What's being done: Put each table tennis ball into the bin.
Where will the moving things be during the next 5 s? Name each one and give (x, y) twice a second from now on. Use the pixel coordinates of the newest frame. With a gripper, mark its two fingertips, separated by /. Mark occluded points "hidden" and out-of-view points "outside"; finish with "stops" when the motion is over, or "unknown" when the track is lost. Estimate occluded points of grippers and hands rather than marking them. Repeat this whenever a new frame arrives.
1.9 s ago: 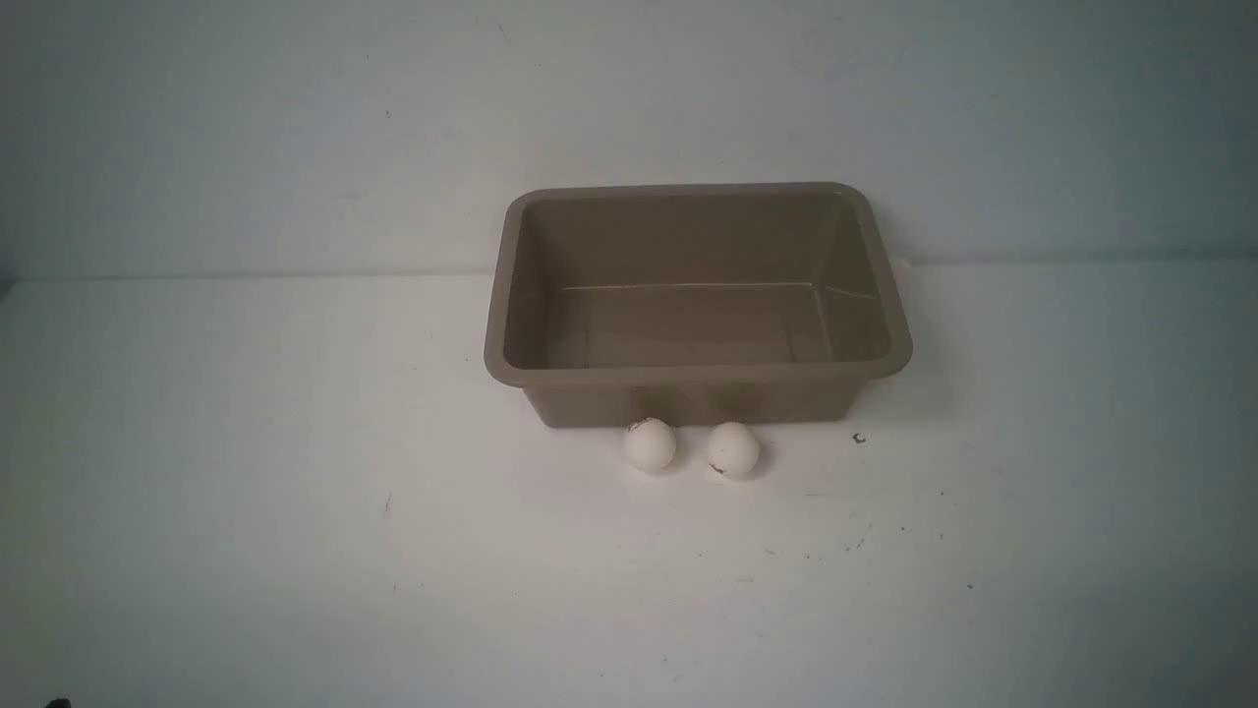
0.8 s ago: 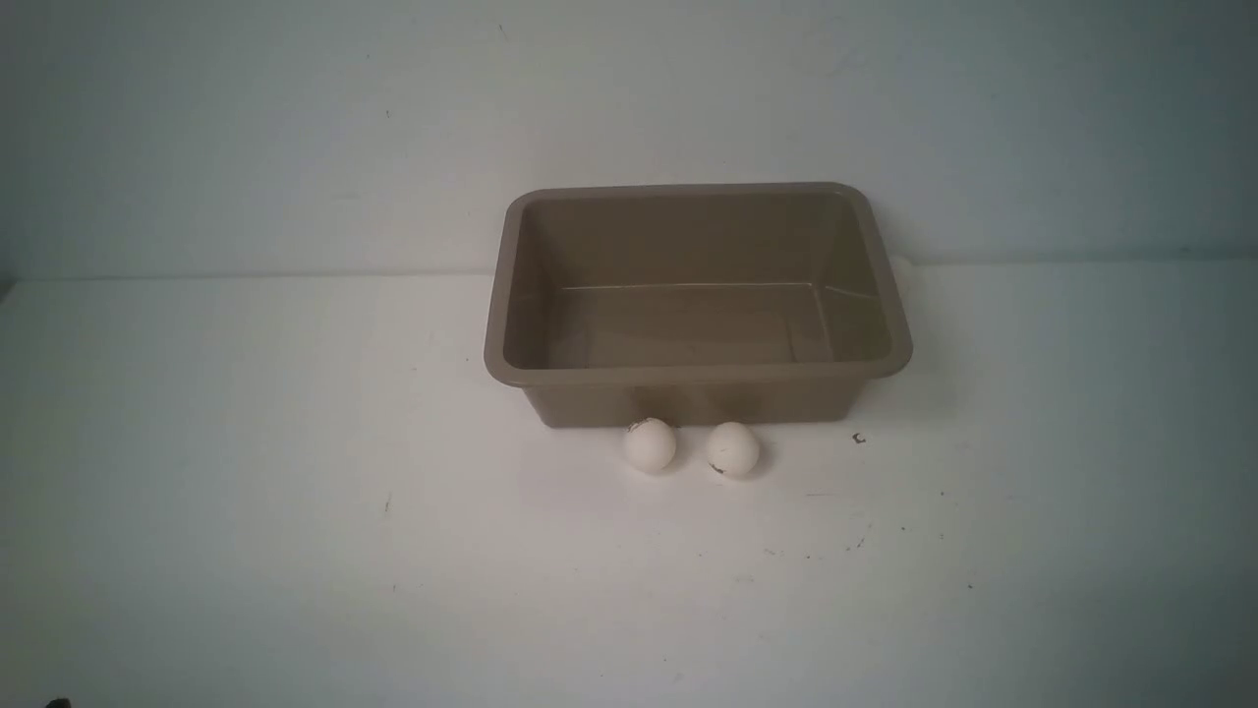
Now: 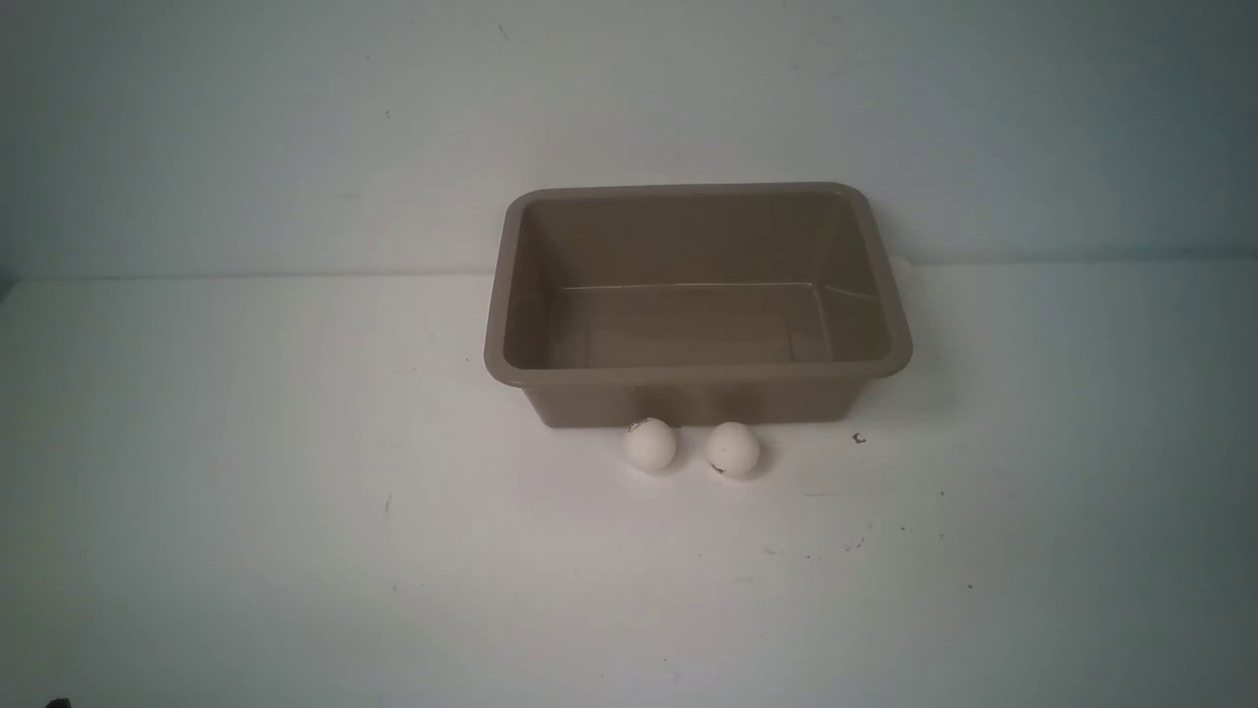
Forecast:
robot's left gripper: outside outside outside/(58, 646) outside outside/(58, 553) outside/(90, 502) outside/(78, 481) outside/(97, 507) outside/(100, 514) (9, 506)/(112, 534) (10, 508)/(113, 536)
robot's right gripper: outside outside outside outside outside (1164, 172)/(1245, 152) (1042, 142)/(1102, 141) (974, 211)/(1022, 224) (906, 228)/(953, 237) (878, 227)/(928, 236) (879, 180)/(926, 186)

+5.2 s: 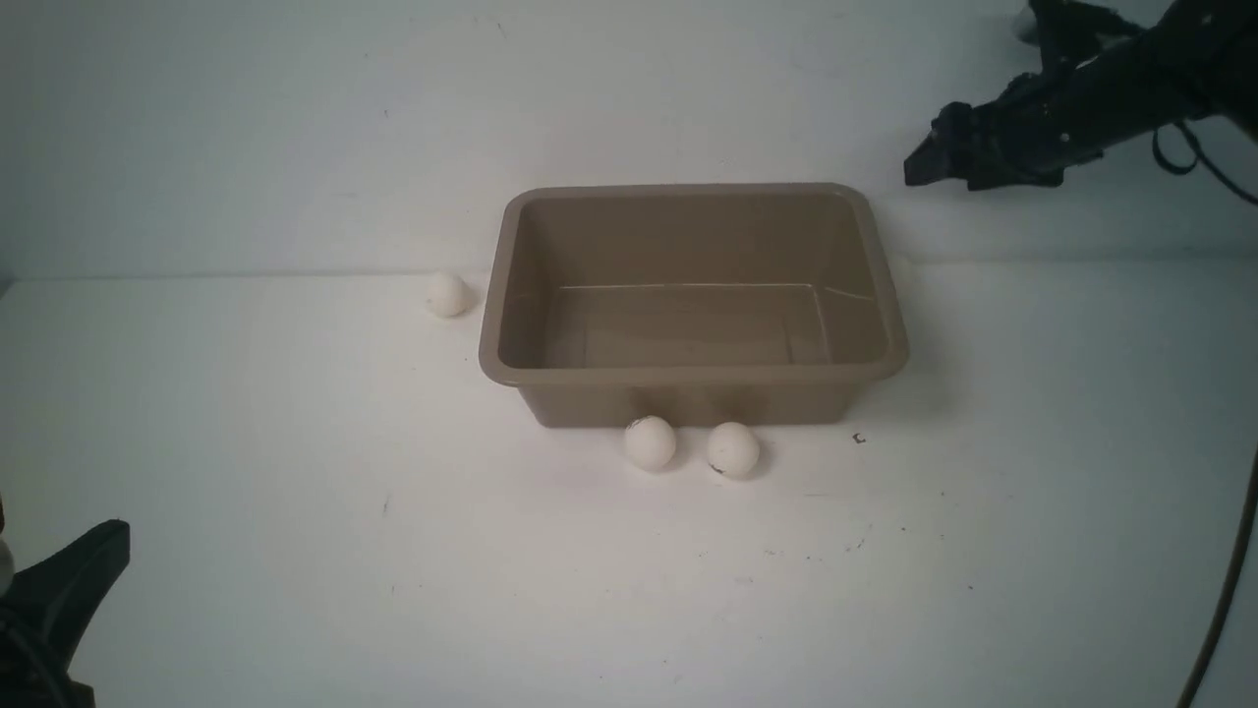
white table tennis ball: (446, 295) (386, 296) (336, 297) (305, 297) (285, 297) (281, 299) (278, 301) (280, 295) (282, 289) (282, 277) (284, 272)
robot's left gripper: (9, 508)/(112, 536) (8, 508)/(111, 536) (8, 508)/(111, 536) outside/(89, 407) (67, 201)/(175, 231) (141, 277)/(215, 274) (212, 278)/(272, 281) (264, 278)/(322, 288) (239, 254)/(300, 265) (238, 282)/(294, 292) (310, 312)/(310, 312)
robot's right gripper: (908, 176)/(958, 181) (907, 241)/(956, 245) (882, 245)/(928, 254) (890, 222)/(936, 225) (916, 122)/(965, 120) (937, 44)/(989, 40) (945, 25)/(996, 17) (937, 17)/(987, 7) (937, 17)/(986, 5) stops

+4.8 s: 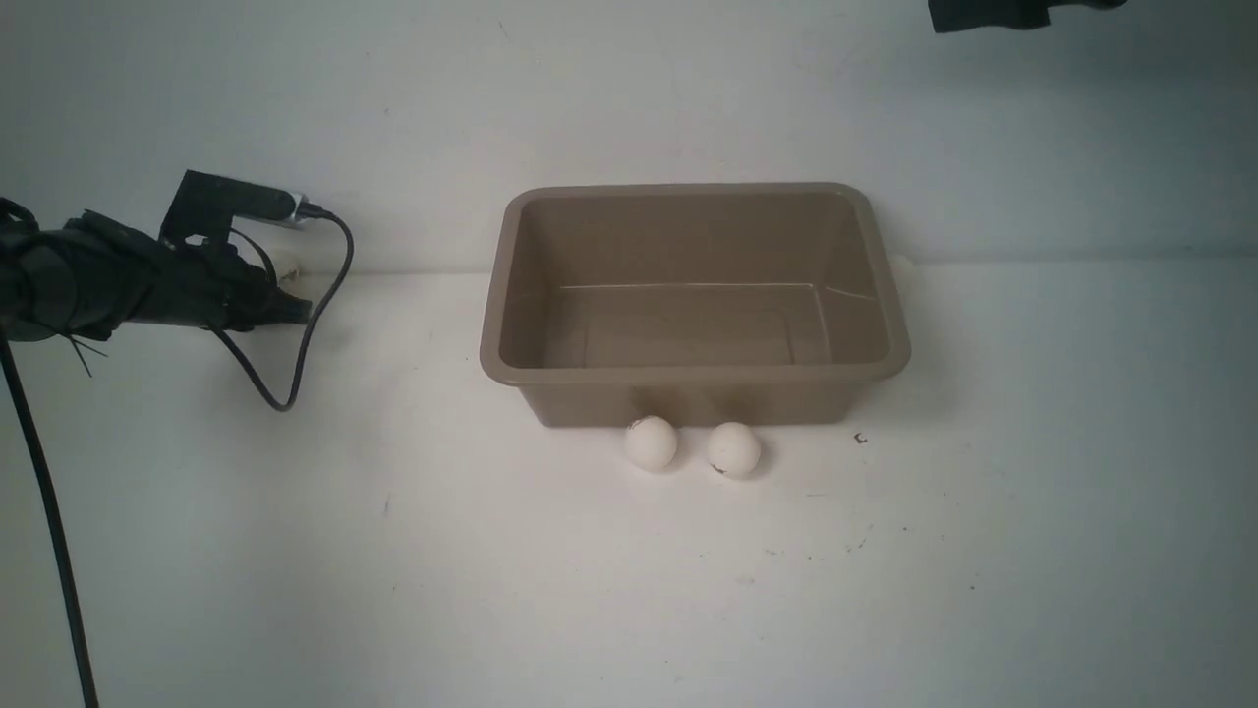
white table tennis ball: (279, 271) (290, 274) (298, 276) (297, 278) (299, 282) (307, 288) (323, 295) hidden hidden (600, 356) (618, 336)
robot's left gripper: (277, 294)/(279, 295) (347, 267)/(347, 267) (389, 202)/(389, 202) (261, 220)/(313, 242) (256, 266)/(312, 278) (284, 270)/(339, 280) (293, 293)/(338, 301) (365, 273)/(397, 284) (556, 149)/(580, 172) (619, 223)/(649, 265) (583, 80)/(626, 127)
robot's right gripper: (937, 15)/(986, 1) (932, 0)/outside outside outside outside outside outside outside outside (986, 38)/(1039, 8) (981, 180)/(1029, 154)

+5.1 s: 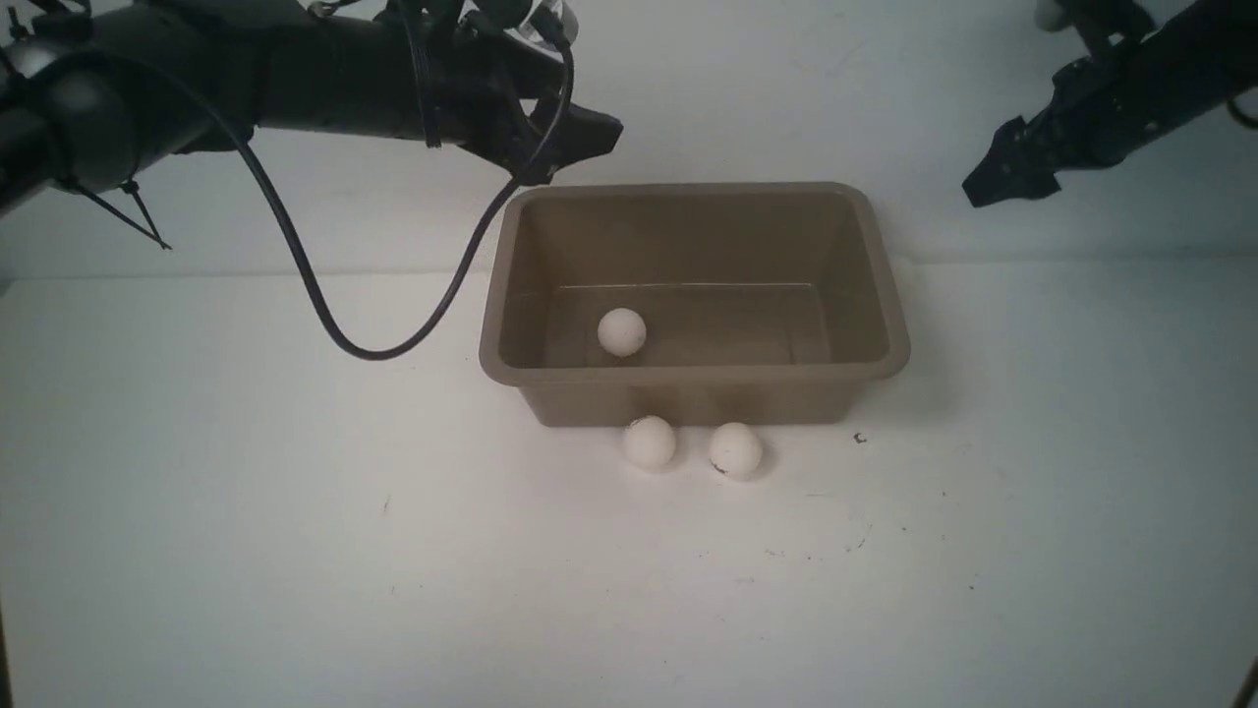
white table tennis ball: (621, 332) (646, 330) (668, 333) (683, 345) (685, 354) (676, 360) stops
white table tennis ball: (894, 277) (894, 277) (894, 277) (894, 277) (894, 277) hidden hidden hidden (810, 224) (804, 271) (794, 326)
robot's left gripper: (570, 82)/(614, 129) (553, 119)/(596, 164) stops
robot's right gripper: (972, 193)/(1018, 169) (917, 229)/(962, 219) (893, 253)/(935, 250) (877, 245)/(920, 241) (878, 245)/(924, 240) (872, 283)/(916, 279) (875, 280)/(906, 277) (907, 200)/(939, 191) (800, 226)/(825, 217) (794, 257)/(830, 234) (984, 83)/(1042, 51)

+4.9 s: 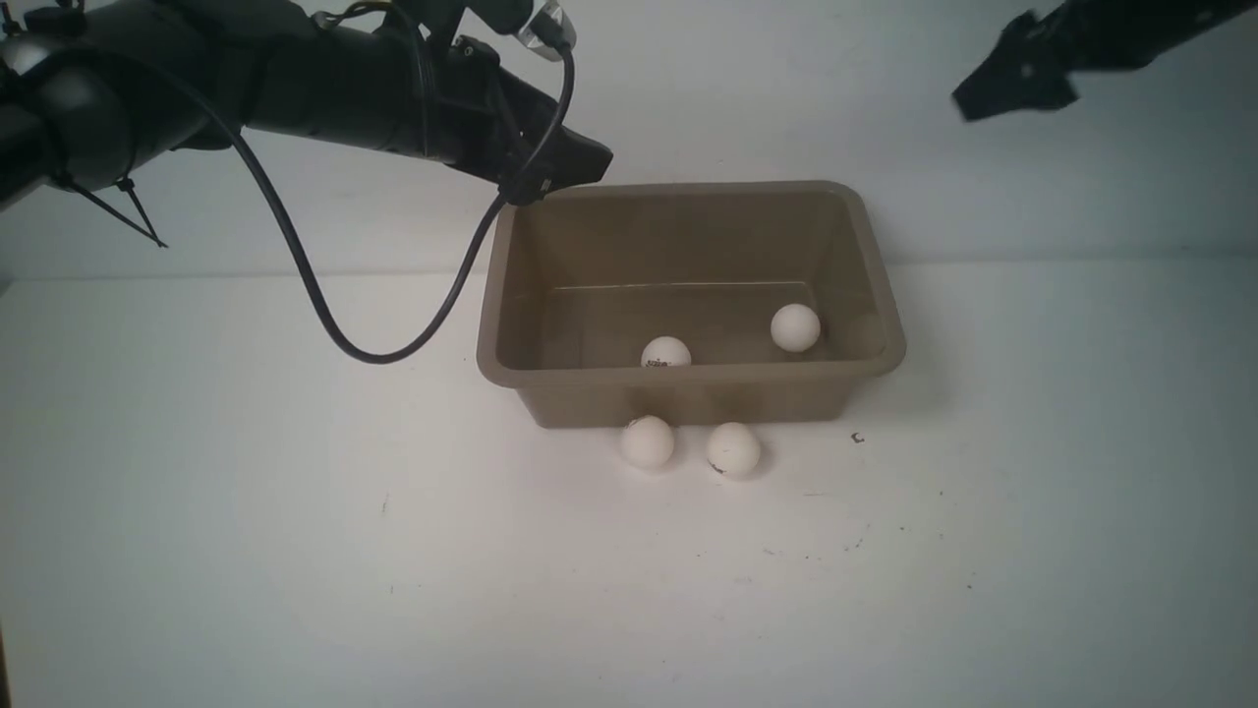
white table tennis ball: hidden hidden hidden hidden hidden hidden hidden hidden hidden (904, 210) (822, 269)
robot's left gripper: (559, 116)/(604, 158) (561, 117)/(605, 161) (577, 112)/(620, 152) (584, 97)/(627, 138) (585, 96)/(628, 136) (585, 94)/(629, 134) (582, 91)/(627, 130) (582, 91)/(627, 130) (582, 90)/(627, 129) (581, 89)/(626, 128) (570, 118)/(612, 161)
robot's right gripper: (966, 102)/(1021, 70) (1051, 44)/(1128, 27) outside (1032, 301)/(1077, 245) (953, 337)/(983, 276) (921, 355)/(939, 289) (894, 370)/(910, 304) (875, 373)/(893, 308) (866, 357)/(879, 320) (954, 247)/(975, 208) (797, 283)/(810, 243)

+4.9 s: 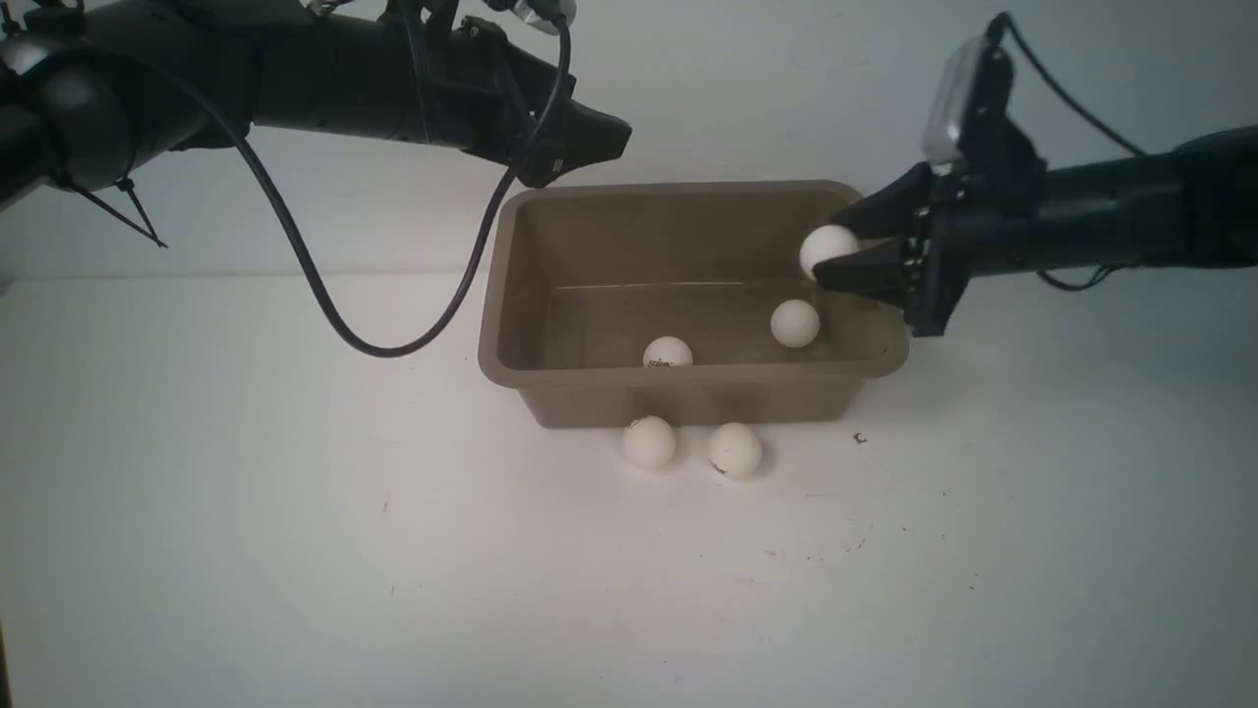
white table tennis ball: (830, 254) (802, 311) (807, 328) (812, 342) stops
robot's left gripper: (579, 94)/(623, 135) (551, 165)/(585, 210) (428, 65)/(461, 104) outside (616, 221)/(641, 261) (569, 408)/(600, 449) (540, 412)/(577, 450) (543, 410)/(581, 447) (543, 410)/(581, 447) (543, 410)/(581, 448) (537, 428)/(573, 467)
robot's right gripper: (820, 267)/(833, 227) (797, 279)/(819, 225) (926, 58)/outside outside outside (1002, 68)/outside (888, 350)/(929, 304) (879, 451)/(923, 409) (847, 432)/(896, 407) (767, 504)/(812, 471) (737, 467)/(781, 438)

